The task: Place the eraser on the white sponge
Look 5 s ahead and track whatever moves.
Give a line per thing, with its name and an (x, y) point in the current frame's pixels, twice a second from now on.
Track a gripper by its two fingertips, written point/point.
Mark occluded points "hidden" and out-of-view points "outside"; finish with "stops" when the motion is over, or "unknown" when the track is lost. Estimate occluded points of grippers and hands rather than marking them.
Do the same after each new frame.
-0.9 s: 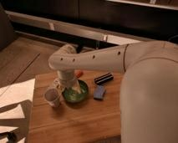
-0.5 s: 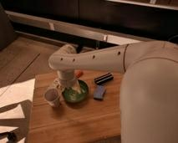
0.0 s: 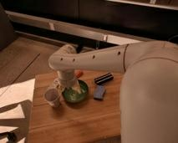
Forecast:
robot's right gripper: (62, 94)/(79, 92) (62, 94)/(79, 92) (62, 94)/(79, 92) (62, 94)/(79, 92) (69, 83)/(85, 85) (72, 81)/(87, 85) (74, 82)/(89, 85) (87, 80)/(101, 82) (100, 73)/(113, 77) (99, 73)/(112, 77) (102, 77)/(114, 81)

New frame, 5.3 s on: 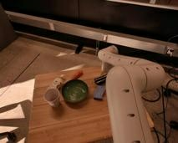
black eraser with white stripes: (104, 79) (104, 79) (104, 79) (104, 79) (104, 79) hidden hidden hidden hidden (97, 91) (98, 92)
robot's right gripper: (102, 77)/(114, 80) (101, 76)/(113, 78) (100, 77)/(112, 79) (104, 77)/(110, 79) (108, 76)/(109, 76) (111, 68)/(111, 69) (112, 70)/(113, 71) (106, 76)/(107, 76) (102, 82)/(103, 82) (101, 84)/(105, 85) (98, 86)/(110, 87)

